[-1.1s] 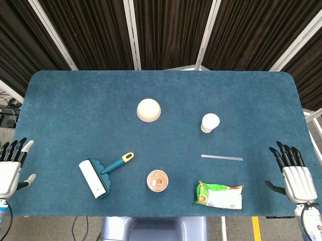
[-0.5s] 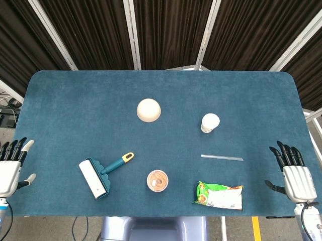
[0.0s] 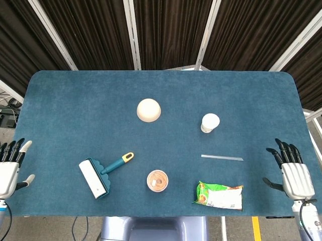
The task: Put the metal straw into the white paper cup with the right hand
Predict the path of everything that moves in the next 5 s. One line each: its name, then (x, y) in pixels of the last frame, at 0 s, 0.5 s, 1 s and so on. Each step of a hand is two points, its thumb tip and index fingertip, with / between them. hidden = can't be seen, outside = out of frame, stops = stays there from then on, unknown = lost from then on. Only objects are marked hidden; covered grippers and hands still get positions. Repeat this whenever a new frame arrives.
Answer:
thin metal straw: (222, 158) (222, 158) (222, 158) (222, 158) (222, 158) (222, 157) (221, 156) (215, 150) (214, 126) (216, 104) (214, 103)
right robot hand: (263, 178)/(266, 149) (243, 164)/(245, 151) (229, 160)/(230, 152) (222, 159)/(223, 152) (220, 158)/(221, 151) (220, 159)/(220, 154) (219, 158)/(220, 153) (213, 153)/(214, 147) (212, 129)/(213, 123) (215, 106)/(219, 102) (213, 105)/(216, 101)

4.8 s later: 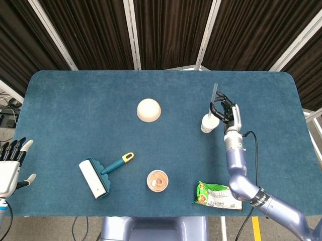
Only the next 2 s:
thin metal straw: (212, 101) (216, 104) (214, 108) (213, 111) (212, 112)
right robot hand: (211, 103)/(215, 99) (215, 106)/(218, 103) (212, 110)/(216, 107) (208, 115)/(212, 109) (212, 137)/(217, 115)

